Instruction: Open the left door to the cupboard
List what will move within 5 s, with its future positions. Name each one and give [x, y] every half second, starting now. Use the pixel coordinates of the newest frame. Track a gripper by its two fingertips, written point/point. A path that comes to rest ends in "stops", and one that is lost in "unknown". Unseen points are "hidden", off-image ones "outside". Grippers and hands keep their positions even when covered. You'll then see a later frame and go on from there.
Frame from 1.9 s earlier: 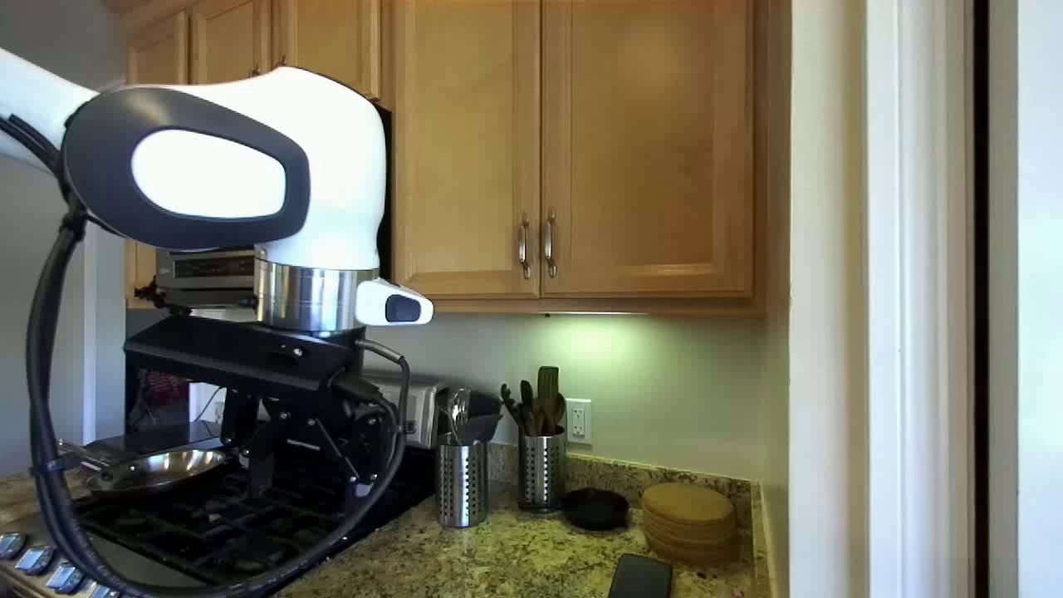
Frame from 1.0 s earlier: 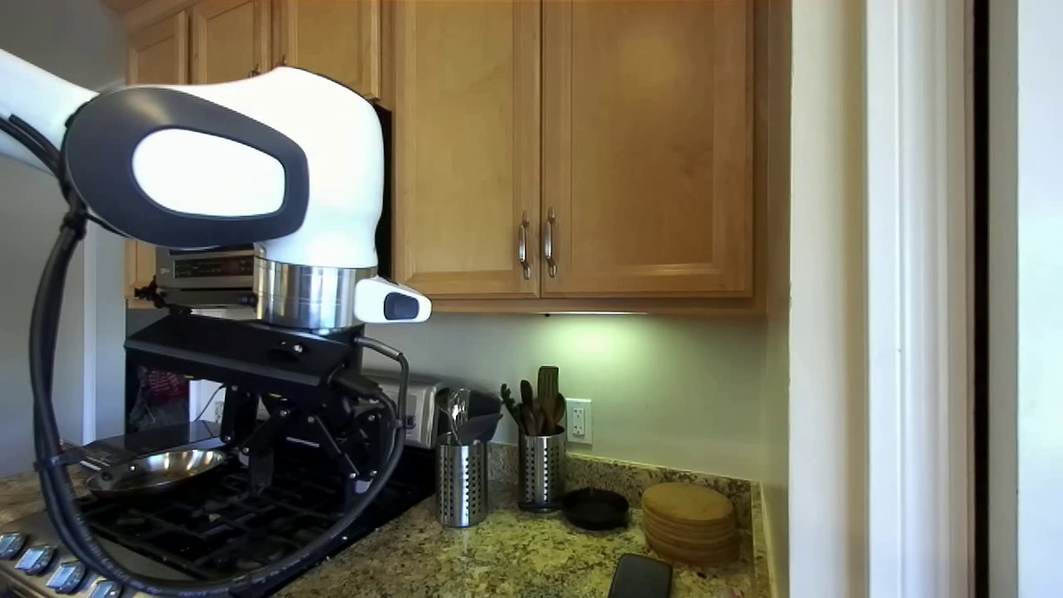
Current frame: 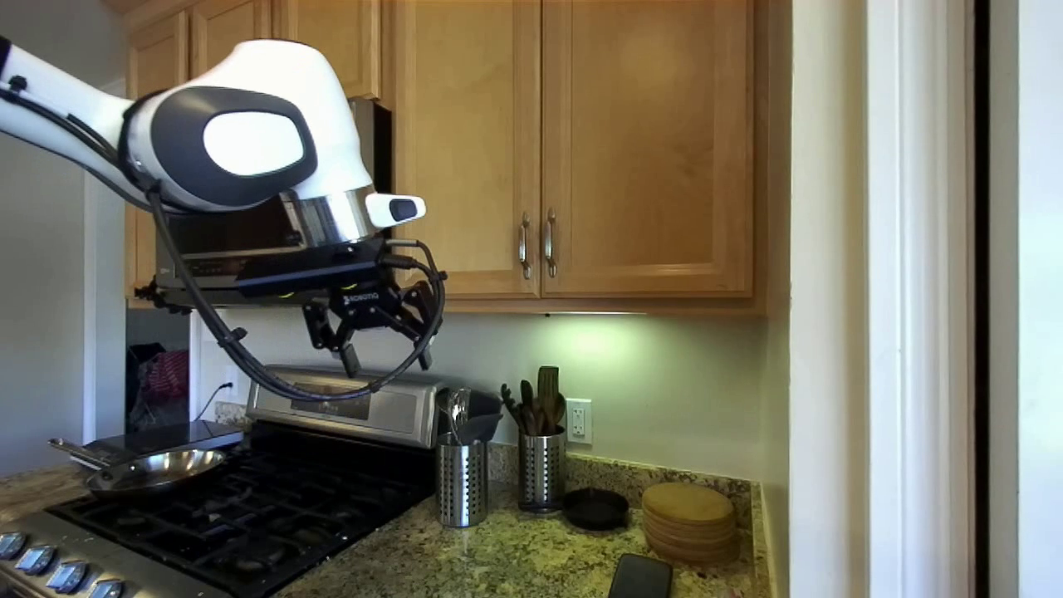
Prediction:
gripper: [425, 367]/[359, 376] [458, 328]/[406, 335] [459, 329]/[408, 336] [458, 320]/[410, 323] [483, 284]/[441, 287] [504, 267]/[464, 269] [521, 248]/[481, 251] [529, 242]/[497, 246] [527, 243]/[513, 245] stops

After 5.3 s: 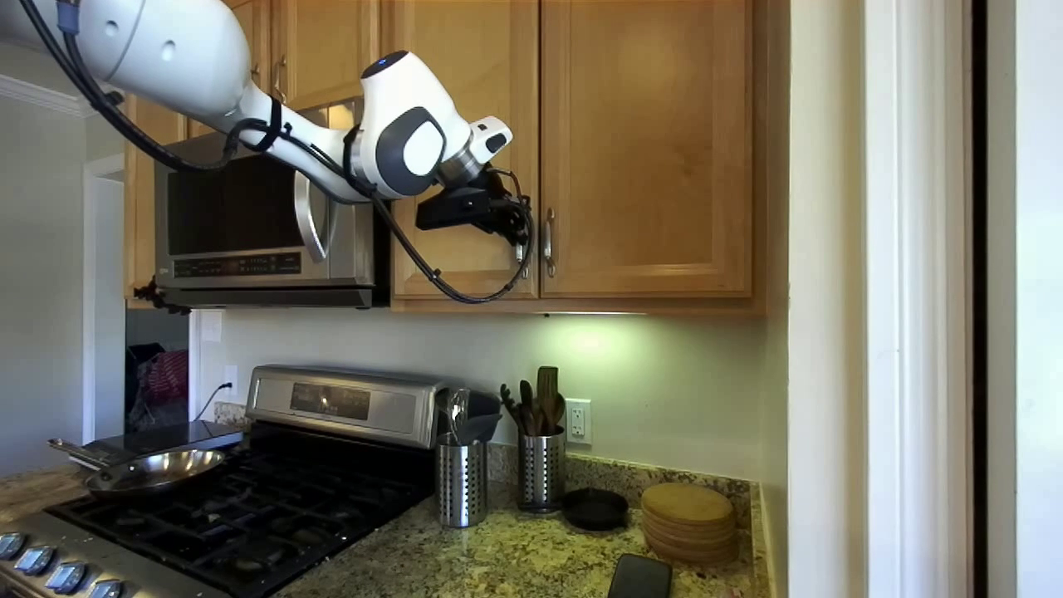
wooden cupboard door with metal handle: [467, 148] [454, 148] [427, 146] [383, 146] [350, 146] [361, 146] [366, 146] [354, 146] [350, 146] [345, 146] [324, 147]
gripper: [523, 242]/[517, 243] [499, 238]/[492, 238] [445, 231]/[438, 232] [362, 226]/[353, 227] [288, 225]/[277, 226] [331, 249]/[291, 250] [378, 274]/[319, 270] [430, 290]/[376, 286] [427, 257]/[375, 252] [404, 240]/[352, 235] [360, 239]/[303, 235]

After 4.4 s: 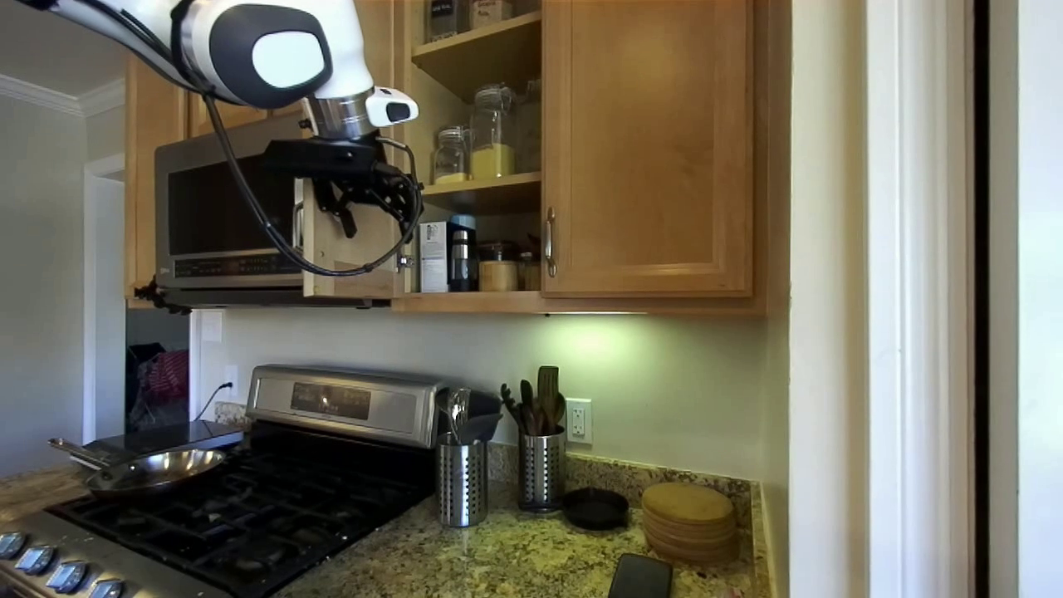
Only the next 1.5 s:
wooden cupboard door with metal handle: [349, 146] [328, 147] [310, 148] [306, 148]
gripper: [408, 241]/[356, 237] [371, 241]/[315, 237] [324, 234]/[265, 231] [330, 243]/[271, 240]

